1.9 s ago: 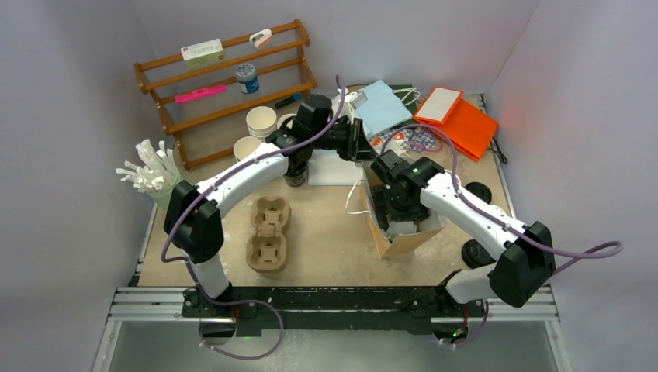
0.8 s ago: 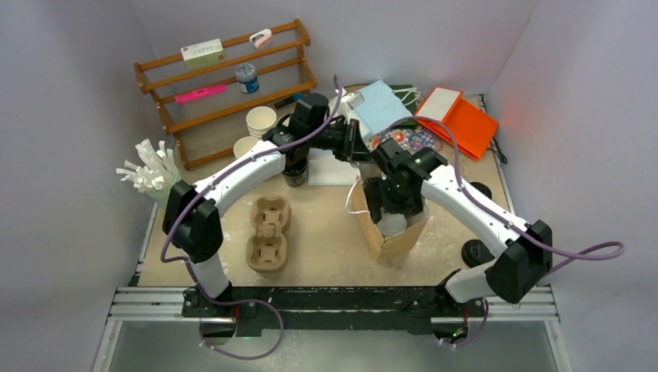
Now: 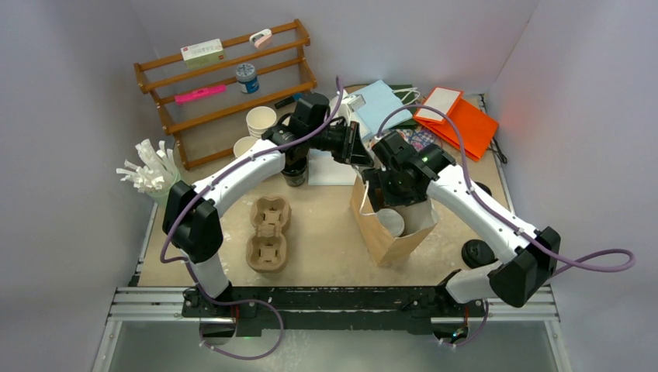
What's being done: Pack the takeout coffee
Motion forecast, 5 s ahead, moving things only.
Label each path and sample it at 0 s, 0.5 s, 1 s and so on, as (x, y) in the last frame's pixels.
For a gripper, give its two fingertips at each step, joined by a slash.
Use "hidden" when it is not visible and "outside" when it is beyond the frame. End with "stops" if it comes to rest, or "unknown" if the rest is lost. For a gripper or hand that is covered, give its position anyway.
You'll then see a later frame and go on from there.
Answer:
brown paper bag: (394, 218) (392, 217) (391, 215) (380, 213) (369, 210) (361, 209) (360, 209) (362, 202) (369, 197) stops
coffee cup with white lid: (390, 223) (390, 222) (386, 222) (377, 222) (368, 221) (359, 222) (360, 220) (367, 214) (375, 206) stops
robot's left gripper: (373, 163)/(374, 164) (372, 164)/(373, 164) (372, 158)/(373, 159) (367, 156)/(368, 156) (340, 161)/(342, 161) (329, 165)/(338, 165) (330, 157)/(339, 158) (329, 176)/(336, 177) (328, 190)/(339, 193) (322, 145)/(340, 152) (345, 136)/(355, 145)
robot's right gripper: (374, 209)/(404, 203) (372, 208)/(402, 202) (380, 173)/(408, 168) (393, 156)/(425, 156) (398, 185)/(426, 192) (399, 192)/(424, 202) (394, 202)/(414, 209) (392, 180)/(406, 184) (381, 153)/(414, 159) (395, 169)/(430, 177) (408, 185)/(423, 189)

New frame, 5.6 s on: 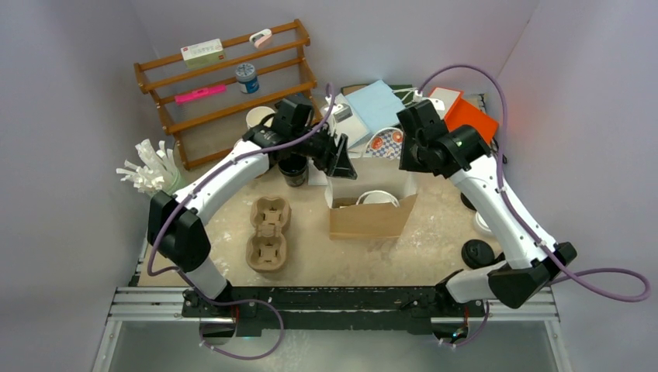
brown paper bag: (372, 198) (378, 198) (382, 195) (382, 195) (381, 193) (405, 175) (414, 169) (420, 167) stops
coffee cup with white lid: (377, 203) (384, 200) (387, 196) (387, 196) (388, 193) (410, 176) (420, 169) (425, 168) stops
robot's left gripper: (348, 168)/(357, 175) (350, 181)/(361, 188) (352, 178)/(365, 185) (353, 172)/(366, 178) (361, 173)/(362, 173) (383, 156)/(384, 157) (398, 137)/(403, 139) (378, 120)/(395, 127) (285, 93)/(315, 94) (239, 103)/(261, 97) (259, 111)/(275, 114)
robot's right gripper: (407, 162)/(416, 163) (388, 141)/(404, 140) (395, 129)/(431, 131) (414, 162)/(443, 170) (423, 162)/(423, 162) (448, 149)/(448, 149) (443, 122)/(460, 132) (450, 104)/(482, 121) (384, 81)/(412, 86) (300, 114)/(319, 113) (309, 119)/(330, 117)

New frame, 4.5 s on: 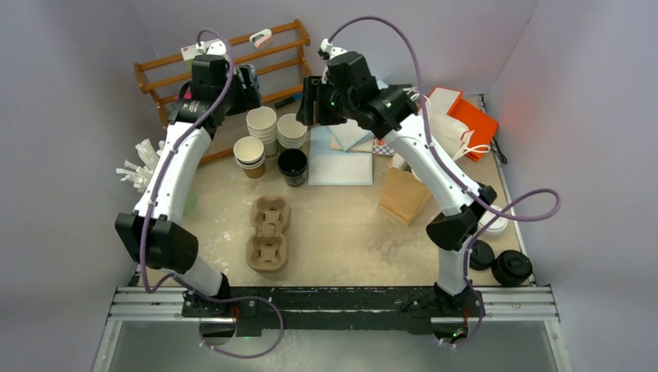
robot's left gripper: (239, 103)/(261, 98) (260, 111)/(276, 115) (267, 116)/(276, 120) (267, 119)/(275, 122) (267, 122)/(271, 124) (269, 123)/(270, 123) (271, 120)/(272, 121) (267, 121)/(268, 122) stops
robot's right gripper: (299, 115)/(318, 114) (309, 119)/(331, 117) (307, 122)/(330, 120) (307, 123)/(330, 121) (307, 124)/(330, 122) (307, 124)/(330, 122) (291, 132)/(305, 131) (282, 123)/(287, 124) (278, 116)/(283, 119) (272, 118)/(277, 121) (267, 120)/(271, 124)

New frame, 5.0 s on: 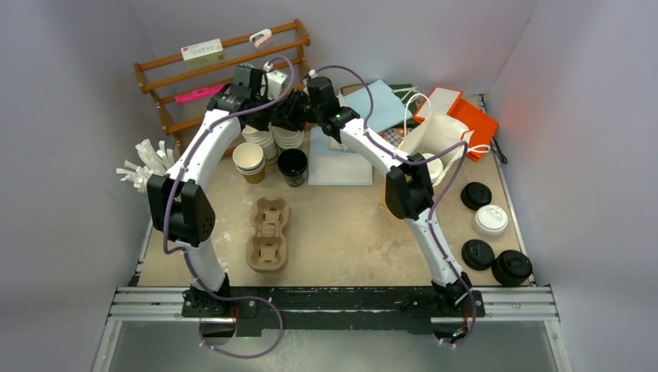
brown paper bag: (424, 168) (424, 168) (424, 168) (424, 168) (424, 168) (424, 168) (424, 168) (424, 168) (424, 168) (416, 164) (402, 151)
open white paper cup: (257, 128) (257, 127) (256, 119) hidden (316, 137) hidden hidden (357, 221) stops
robot's left gripper: (266, 124)/(268, 124) (265, 123)/(267, 124) (261, 108)/(262, 109) (262, 96)/(263, 97) (293, 104)/(295, 105) (357, 224)/(358, 226) (362, 246)/(363, 248) (367, 238)/(368, 240) (367, 229)/(368, 231) stops
robot's right gripper: (267, 120)/(271, 124) (266, 120)/(270, 124) (266, 117)/(274, 123) (276, 91)/(284, 98) (329, 94)/(340, 98) (407, 119)/(423, 124) (432, 170)/(448, 177) (425, 204)/(444, 215) (424, 172)/(447, 187) (430, 168)/(437, 173) (403, 134)/(403, 134)

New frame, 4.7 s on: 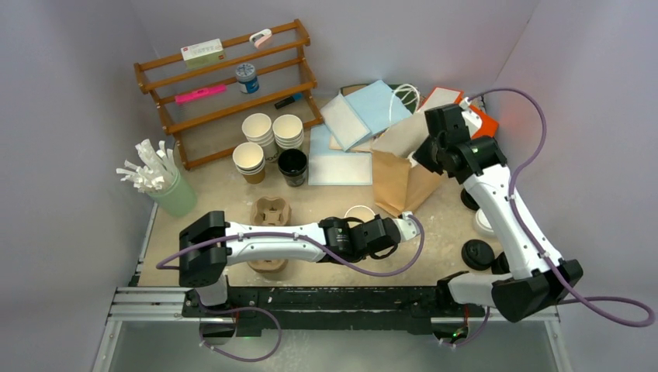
brown paper bag: (409, 161) (395, 141) (413, 149) (425, 150) stops
robot's left gripper: (370, 233)/(370, 235) (370, 233)/(370, 234) (370, 233)/(371, 235) (373, 233)/(376, 239) (375, 228)/(381, 241) (367, 199)/(376, 211) (366, 198)/(374, 209) (356, 200)/(365, 212) (357, 203)/(365, 215) stops
robot's right gripper: (419, 157)/(419, 157) (398, 128)/(398, 128) (409, 143)/(425, 159) (428, 154)/(457, 175) (448, 169)/(475, 190) (441, 212)/(461, 228) (436, 234)/(454, 257) (456, 226)/(471, 250) (466, 222)/(478, 244) stops

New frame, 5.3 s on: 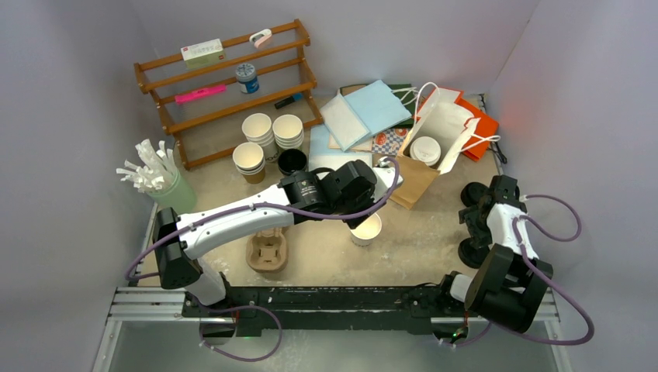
black cup lid: (474, 252) (466, 247) (463, 246) (463, 246) (463, 246) (463, 246) (463, 246) (464, 238) (462, 222) (432, 225) (404, 232)
robot's left gripper: (358, 205)/(366, 217) (359, 204)/(367, 215) (359, 202)/(367, 213) (347, 204)/(357, 216) (333, 195)/(343, 206) (328, 194)/(339, 205) (327, 193)/(338, 205) (329, 194)/(339, 206) (329, 193)/(339, 205) (329, 195)/(340, 207) (319, 189)/(331, 197)
robot's right gripper: (462, 223)/(471, 242) (445, 212)/(453, 231) (449, 202)/(464, 229) (460, 222)/(475, 249) (456, 227)/(469, 255) (460, 232)/(474, 259) (459, 232)/(473, 258) (459, 234)/(472, 256) (461, 209)/(472, 233) (423, 216)/(436, 238) (398, 211)/(415, 228)

